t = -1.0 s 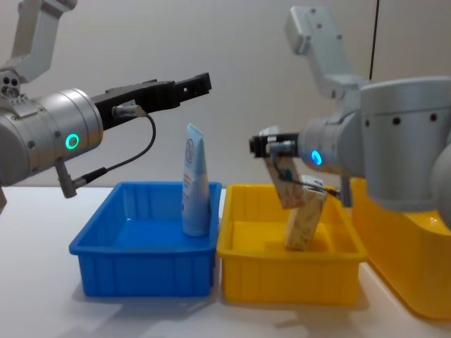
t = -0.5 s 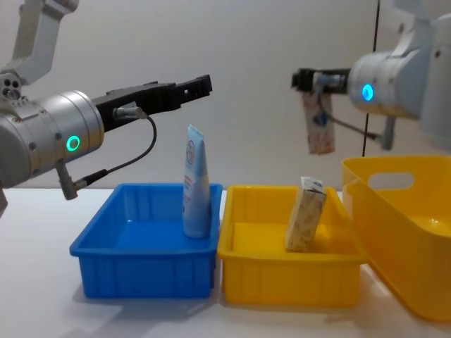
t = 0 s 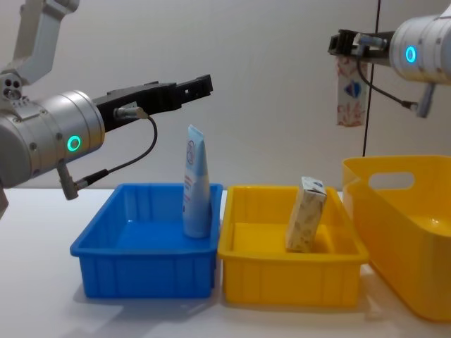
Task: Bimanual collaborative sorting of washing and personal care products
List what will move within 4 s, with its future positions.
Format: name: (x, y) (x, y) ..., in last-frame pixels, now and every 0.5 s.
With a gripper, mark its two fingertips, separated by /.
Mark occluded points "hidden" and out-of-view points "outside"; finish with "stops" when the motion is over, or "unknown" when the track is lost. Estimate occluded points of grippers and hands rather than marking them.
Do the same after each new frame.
orange-patterned tissue pack: (352, 87) (378, 100) (383, 136) (387, 173) (391, 209) stops
right gripper: (331, 46)/(354, 45) (357, 60)/(381, 58) (365, 81)/(395, 80) (373, 102)/(408, 101) (381, 123)/(421, 123) (366, 113)/(398, 112) (347, 106)/(368, 105) (326, 102)/(335, 100) (314, 100)/(316, 97)

